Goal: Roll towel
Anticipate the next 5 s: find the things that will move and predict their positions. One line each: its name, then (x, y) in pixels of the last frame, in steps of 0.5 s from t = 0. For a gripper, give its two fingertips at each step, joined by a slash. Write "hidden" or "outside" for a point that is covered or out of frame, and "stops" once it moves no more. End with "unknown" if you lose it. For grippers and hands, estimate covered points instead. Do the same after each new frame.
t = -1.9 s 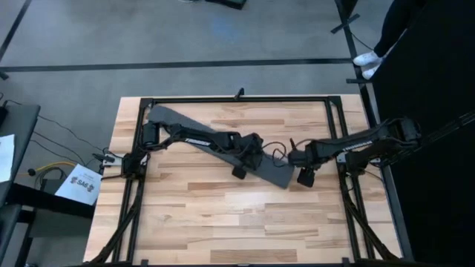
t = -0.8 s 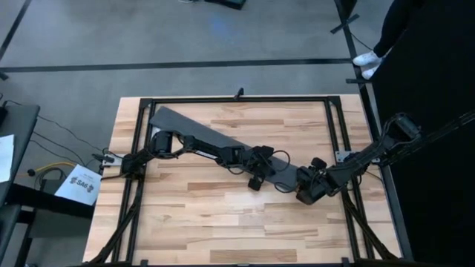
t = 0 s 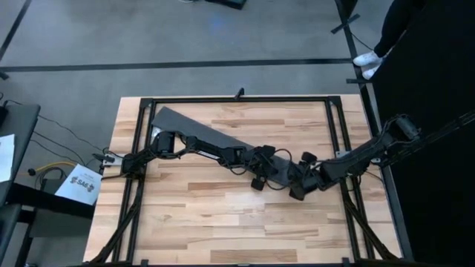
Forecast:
grey towel: (226, 149) (226, 149) (226, 149) (226, 149) (224, 148) (220, 145) (220, 145) (220, 145) (218, 144) (217, 143) (215, 142)
left gripper: (272, 176)/(274, 171) (272, 176)/(274, 171) (272, 176)/(274, 171) (272, 176)/(274, 171) (272, 176)/(274, 171) (272, 176)/(274, 171) (272, 176)/(274, 171) (272, 176)/(274, 171) (271, 176)/(273, 171) (269, 175)/(272, 170) (264, 170)/(266, 165)
right gripper: (292, 185)/(294, 171) (292, 185)/(294, 171) (293, 184)/(295, 174) (293, 183)/(296, 176) (290, 179)/(292, 174) (281, 172)/(283, 168) (281, 172)/(283, 167) (280, 171)/(282, 167) (278, 171)/(280, 167) (275, 171)/(278, 166) (271, 167)/(273, 163)

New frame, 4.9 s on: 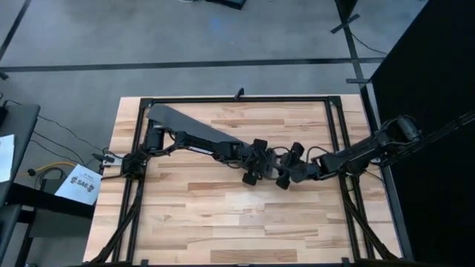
left gripper: (267, 171)/(269, 167) (255, 165)/(257, 161) (255, 166)/(257, 160) (256, 166)/(257, 159) (256, 164)/(258, 158) (257, 165)/(258, 159) (257, 166)/(259, 160) (255, 166)/(257, 161) (252, 167)/(254, 161) stops
right gripper: (273, 168)/(275, 164) (265, 164)/(267, 159) (263, 161)/(265, 157) (262, 159)/(264, 155) (264, 158)/(266, 152) (268, 159)/(268, 151) (265, 159)/(266, 152) (264, 159)/(264, 152) (262, 160)/(262, 153) (257, 161)/(257, 154) (253, 161)/(253, 155)

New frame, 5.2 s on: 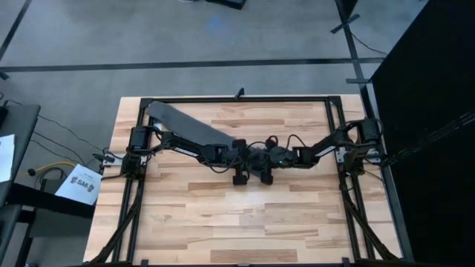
right gripper: (251, 162)/(251, 156) (250, 159)/(250, 154) (251, 159)/(251, 153) (252, 160)/(252, 154) (253, 163)/(253, 158) (254, 167)/(255, 162) (252, 167)/(253, 159) (254, 168)/(256, 160) (256, 170)/(258, 162) (258, 175)/(260, 165) (259, 177)/(261, 166)

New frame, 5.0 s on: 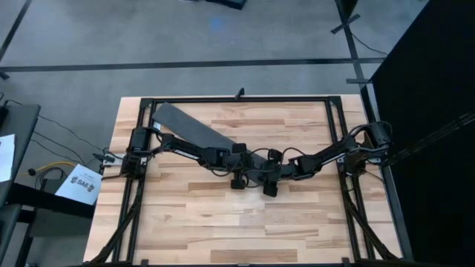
left gripper: (249, 169)/(249, 162) (249, 170)/(250, 163) (250, 175)/(251, 170) (260, 186)/(262, 182) (267, 184)/(266, 179) (268, 181)/(267, 176) (269, 177)/(268, 172) (269, 176)/(269, 170) (269, 175)/(269, 170) (268, 173)/(267, 168) (265, 170)/(265, 164)
right gripper: (259, 177)/(261, 166) (262, 177)/(264, 167) (261, 174)/(263, 165) (261, 173)/(263, 163) (262, 174)/(264, 165) (265, 171)/(268, 162) (268, 167)/(271, 159) (269, 162)/(271, 155) stops

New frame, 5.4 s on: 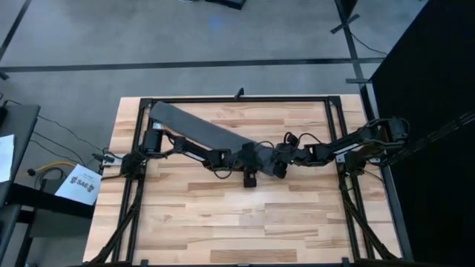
right gripper: (269, 163)/(271, 156) (268, 165)/(270, 157) (268, 166)/(269, 158) (268, 168)/(269, 159) (268, 168)/(269, 159) (267, 169)/(268, 161) (264, 169)/(266, 162) (260, 169)/(262, 162) (260, 169)/(262, 162) (263, 170)/(265, 163) (266, 170)/(267, 164)

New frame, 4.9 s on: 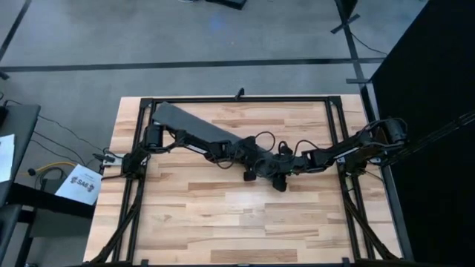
grey towel: (215, 143) (216, 144) (216, 144) (216, 143) (216, 143) (217, 143) (218, 142) (218, 142) (219, 143) (223, 147) (228, 151)
left gripper: (264, 160)/(264, 156) (263, 163)/(263, 159) (260, 166)/(261, 162) (259, 169)/(259, 165) (268, 174)/(268, 170) (273, 176)/(273, 171) (273, 175)/(273, 171) (272, 175)/(272, 171) (264, 167)/(264, 162) (256, 157)/(256, 152) (258, 160)/(258, 156)
right gripper: (266, 171)/(267, 164) (267, 170)/(269, 163) (268, 170)/(269, 164) (267, 171)/(269, 164) (268, 170)/(269, 164) (273, 166)/(274, 160) (277, 166)/(278, 159) (276, 167)/(278, 160) (275, 168)/(277, 162) (282, 171)/(283, 166) (289, 173)/(291, 167)

